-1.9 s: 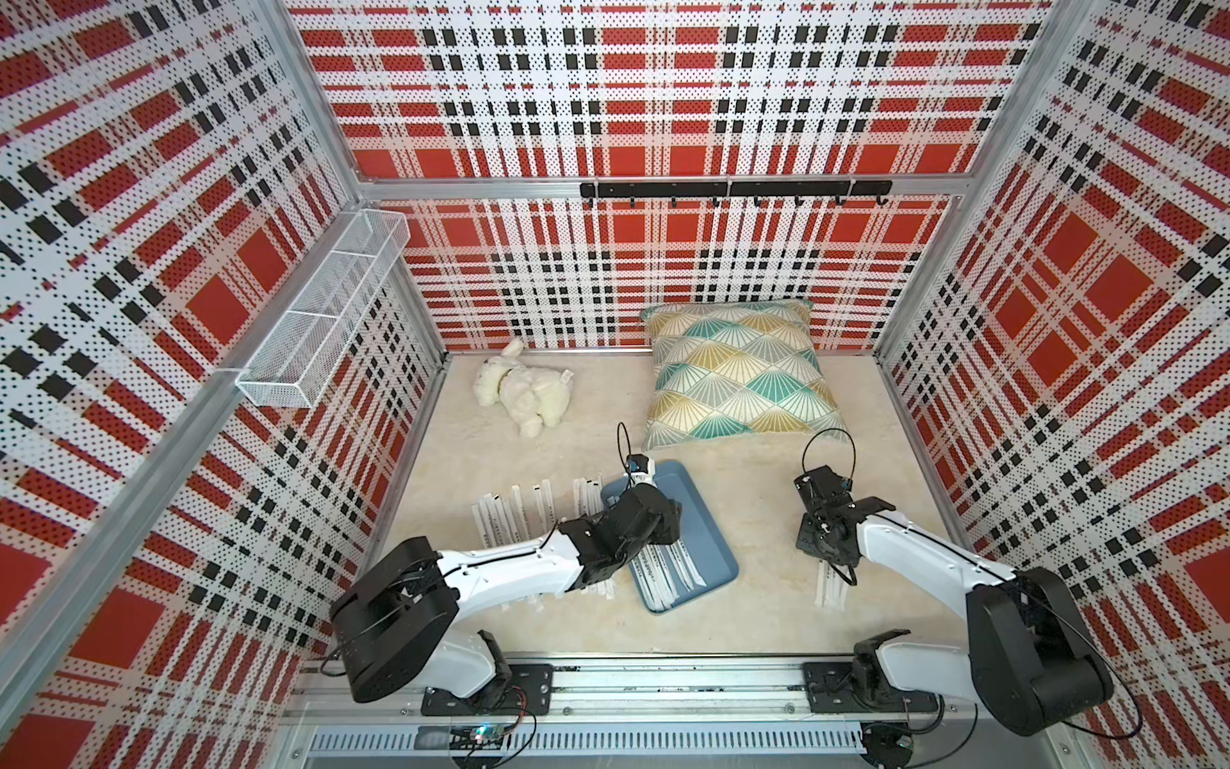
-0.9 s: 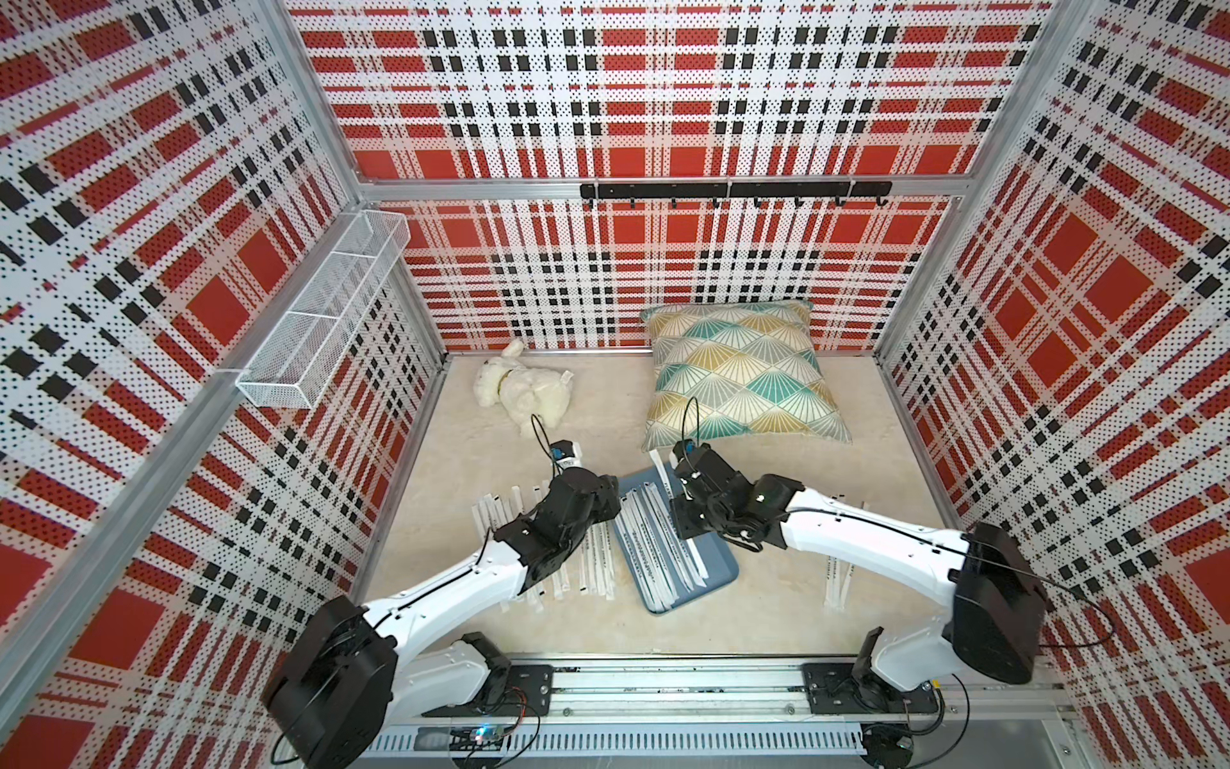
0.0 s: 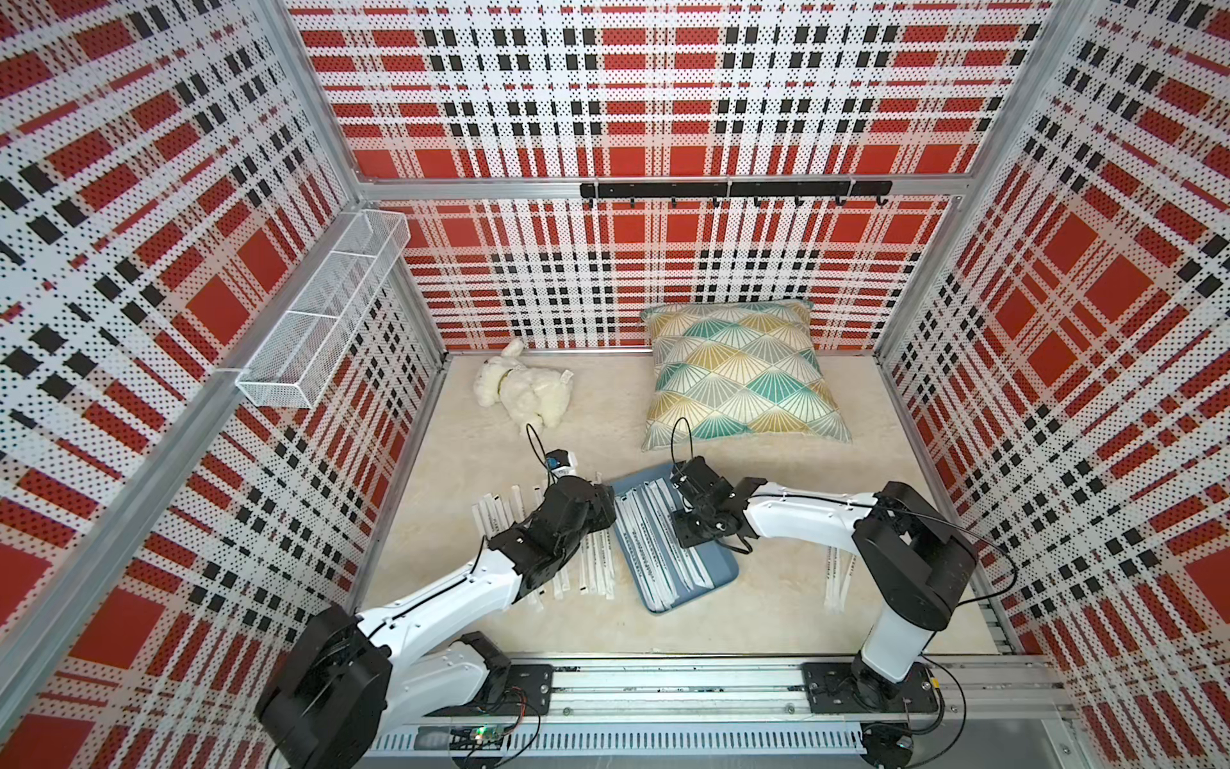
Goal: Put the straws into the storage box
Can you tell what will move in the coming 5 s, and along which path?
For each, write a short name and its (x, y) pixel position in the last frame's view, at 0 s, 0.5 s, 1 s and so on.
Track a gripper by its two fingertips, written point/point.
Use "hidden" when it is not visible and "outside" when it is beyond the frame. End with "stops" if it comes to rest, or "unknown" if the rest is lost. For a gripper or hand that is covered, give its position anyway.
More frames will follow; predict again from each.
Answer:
white wrapped straw: (834, 556) (834, 556) (834, 556) (834, 556) (834, 556) (834, 556) (821, 551) (742, 535) (718, 531) (703, 529) (690, 527)
robot's left gripper: (588, 498)/(612, 491) (589, 499)/(613, 491) (652, 486)/(680, 485) (664, 490)/(692, 490) (641, 487)/(668, 485) (637, 489)/(664, 487) (635, 488)/(662, 486) (606, 479)/(632, 474) stops
robot's right gripper: (679, 533)/(684, 531) (683, 528)/(692, 525) (771, 507)/(786, 510) (815, 538)/(837, 546) (820, 542)/(837, 549) (822, 548)/(837, 554) (817, 545)/(823, 547) (746, 530)/(749, 530) (690, 525)/(693, 524) (688, 531)/(691, 530) (694, 516)/(703, 513)

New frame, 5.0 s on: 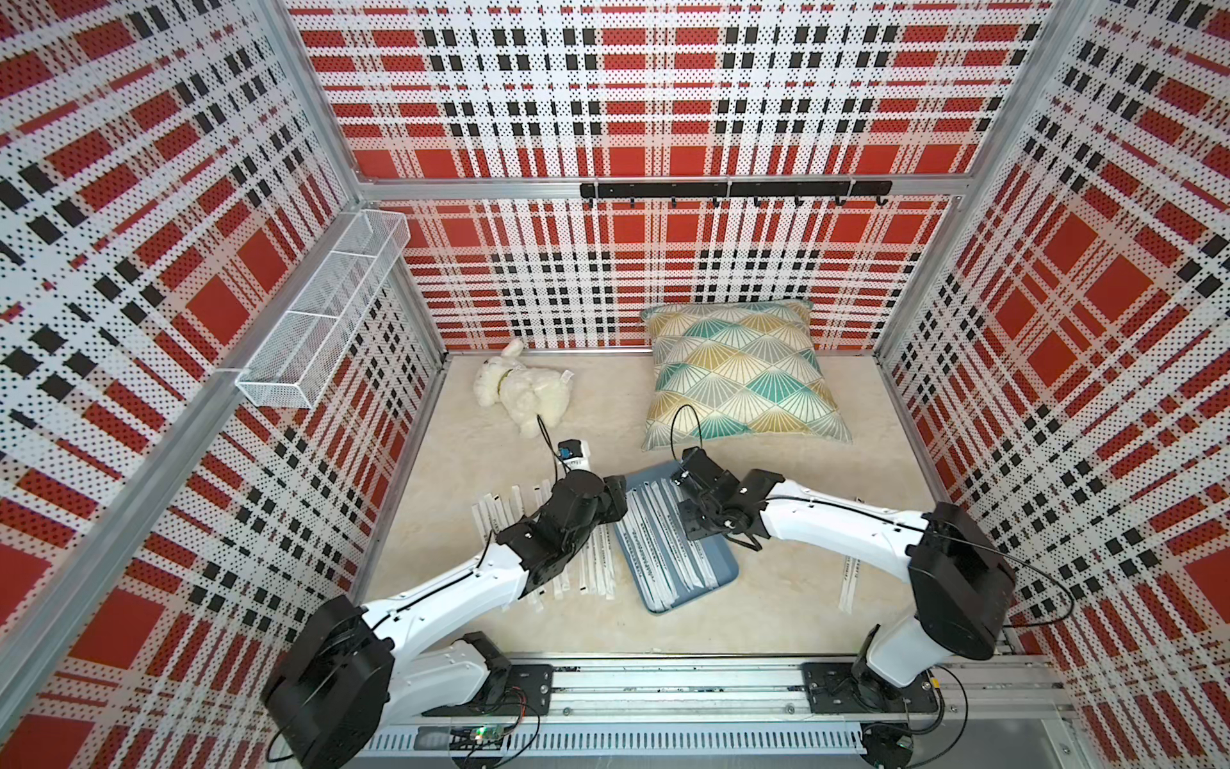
white wrapped straw: (849, 558) (849, 558) (846, 558) (822, 561) (797, 565) (710, 528) (694, 528) stops
robot's left gripper: (600, 485)/(625, 480) (664, 501)/(692, 503) (671, 503)/(698, 506) (664, 499)/(690, 502) (647, 488)/(674, 488) (595, 486)/(620, 480) (582, 492)/(607, 485) (582, 493)/(607, 486) (581, 492)/(606, 485) (597, 483)/(624, 479) (596, 476)/(622, 472)
robot's right gripper: (691, 518)/(701, 515) (823, 525)/(844, 535) (837, 532)/(854, 541) (834, 533)/(844, 538) (796, 552)/(800, 553) (703, 503)/(706, 503) (686, 509)/(688, 508) (687, 512)/(693, 510) (692, 502)/(703, 498) (815, 521)/(845, 535) (836, 528)/(867, 551)

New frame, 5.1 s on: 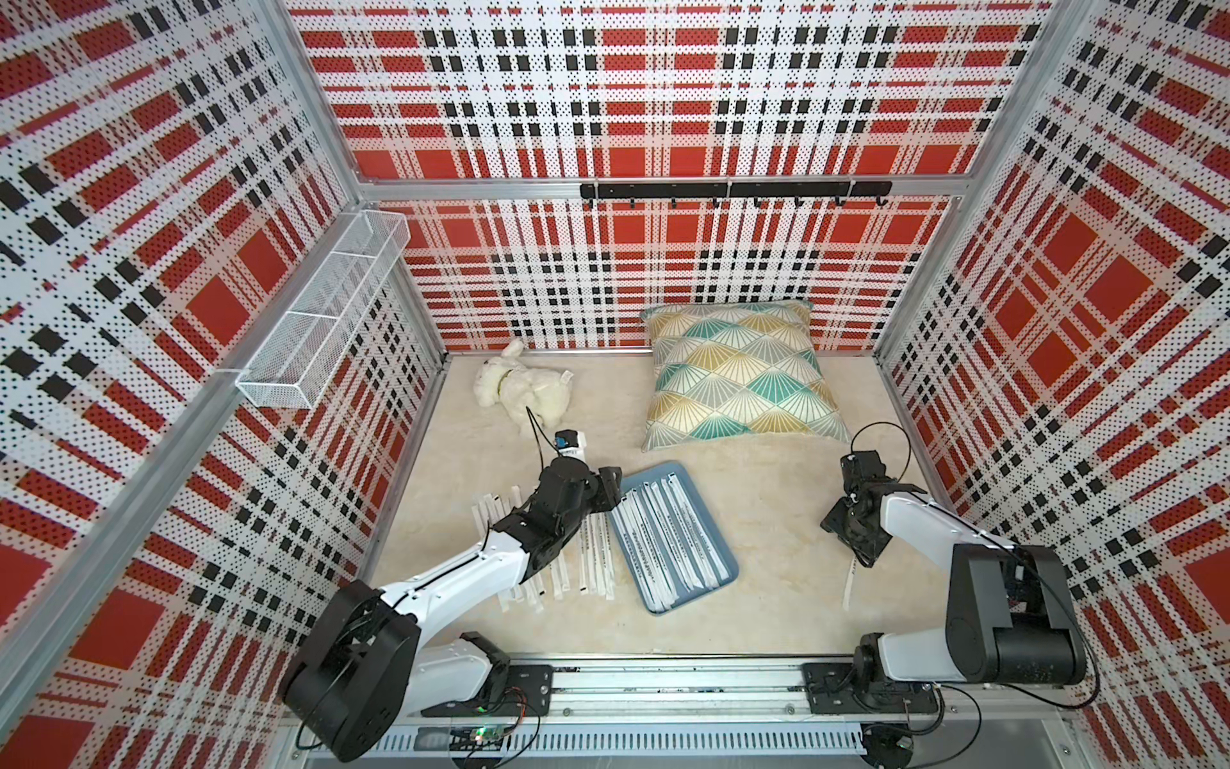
white wrapped straw: (855, 554) (786, 552) (759, 553) (756, 549) (684, 533) stops
robot's left gripper: (594, 475)/(620, 471) (584, 481)/(608, 475) (581, 488)/(606, 482) (574, 484)/(598, 476) (565, 497)/(589, 487) (552, 500)/(576, 489) (554, 508)/(570, 501) stops
robot's right gripper: (834, 529)/(861, 550) (771, 539)/(791, 547) (748, 554)/(763, 557) (756, 550)/(759, 549) (690, 524)/(694, 523) (683, 532)/(692, 527) (680, 508)/(690, 504) (678, 505)/(685, 503) (670, 497)/(679, 495) stops

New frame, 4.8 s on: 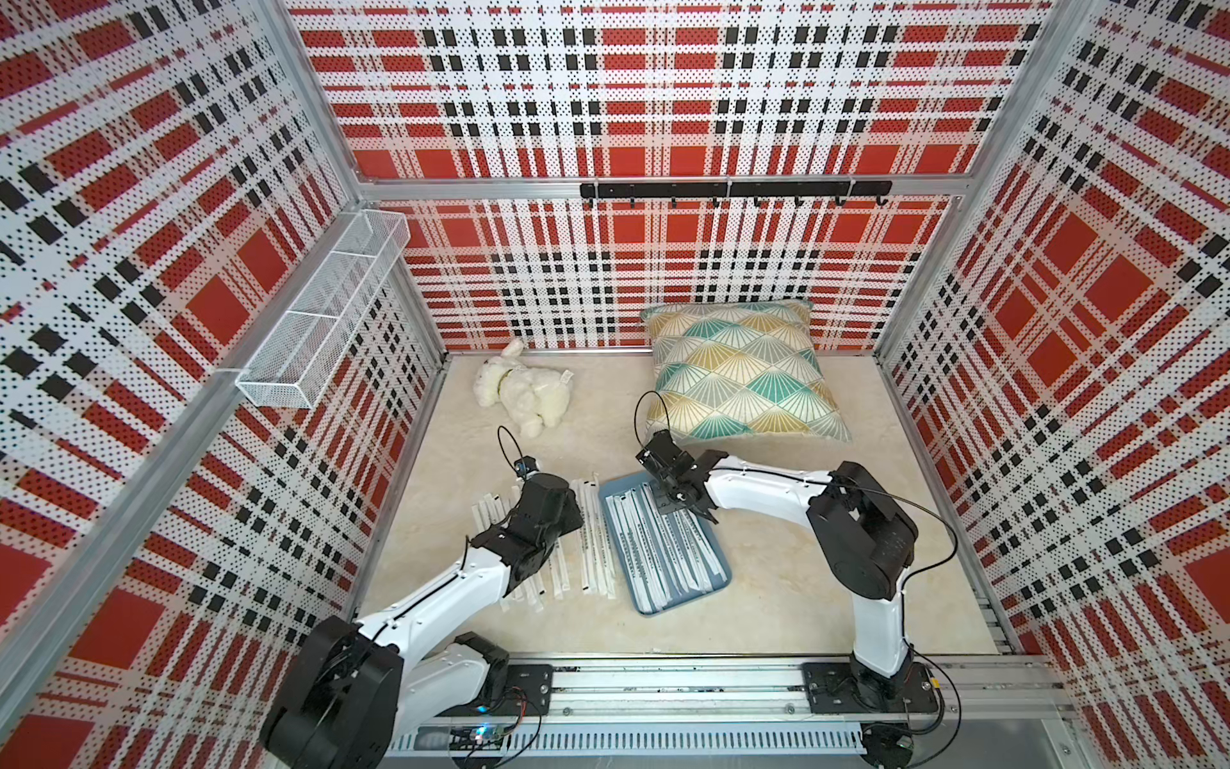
white wrapped straw: (582, 536) (582, 536) (582, 536) (580, 534) (607, 521) (667, 516) (677, 527) stops
robot's left gripper: (557, 507)/(574, 499) (557, 507)/(575, 499) (573, 527)/(586, 523) (575, 527)/(579, 526) (582, 496)/(583, 495) (667, 511)/(668, 510) (676, 519)/(677, 518) (671, 527)/(672, 526) (668, 526)/(677, 520) (643, 494)/(655, 487) (566, 522)/(582, 516)
robot's right gripper: (670, 493)/(674, 492) (667, 490)/(676, 488) (677, 496)/(687, 494) (678, 497)/(688, 495) (680, 493)/(690, 491) (701, 474)/(711, 473) (701, 476)/(712, 475) (700, 476)/(711, 475) (699, 476)/(709, 475) (691, 483)/(701, 482) (700, 513)/(718, 508)

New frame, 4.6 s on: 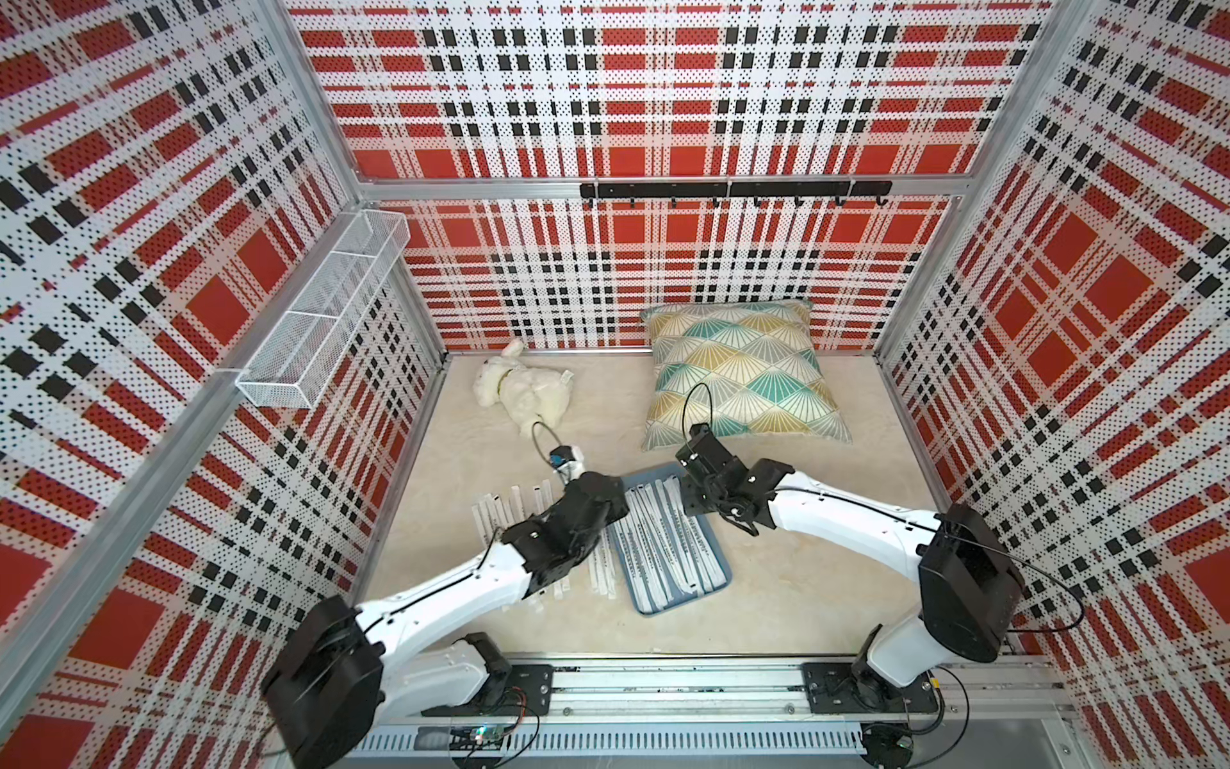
white wrapped straw: (596, 536) (596, 536) (596, 536) (596, 536) (596, 536) (652, 528) (690, 526) stops
robot's left gripper: (609, 490)/(623, 482) (567, 520)/(584, 515) (573, 519)/(585, 516) (578, 521)/(592, 518) (579, 519)/(581, 518) (651, 480)/(652, 479) (691, 507)/(693, 506) (690, 516)/(697, 513) (656, 489)/(671, 483) (594, 511)/(605, 508) (590, 517)/(598, 515)
robot's right gripper: (690, 490)/(700, 488) (701, 516)/(719, 512) (697, 516)/(714, 512) (712, 524)/(728, 522) (702, 504)/(719, 502) (712, 491)/(729, 491) (715, 491)/(731, 491) (713, 490)/(729, 491) (708, 493)/(723, 493) (694, 505)/(710, 504) (693, 504)/(709, 503)

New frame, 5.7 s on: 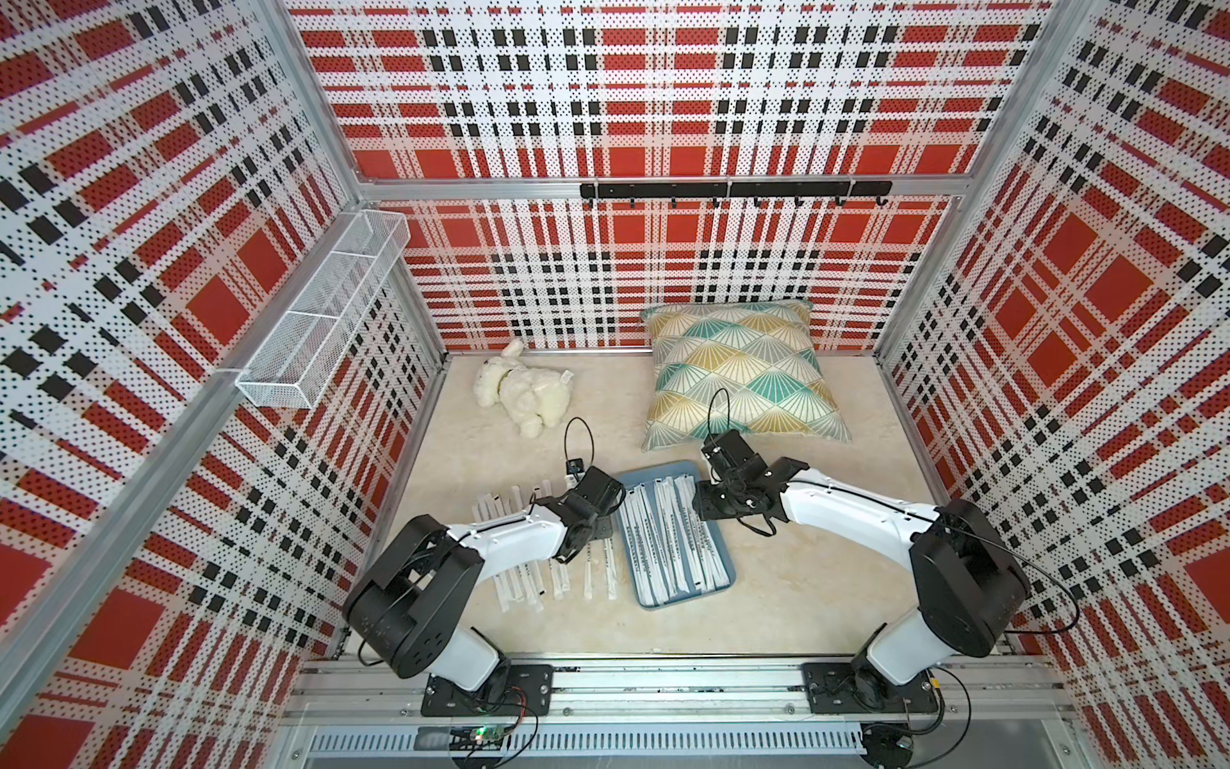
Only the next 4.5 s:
white wrapped straw: (590, 540) (599, 531) (642, 520) (685, 526) stops
robot's left gripper: (582, 521)/(593, 519) (582, 522)/(584, 521) (646, 484)/(648, 484) (686, 515)/(687, 514) (689, 519)/(692, 517) (681, 509)/(695, 502) (598, 518)/(618, 514) (587, 525)/(601, 522) stops

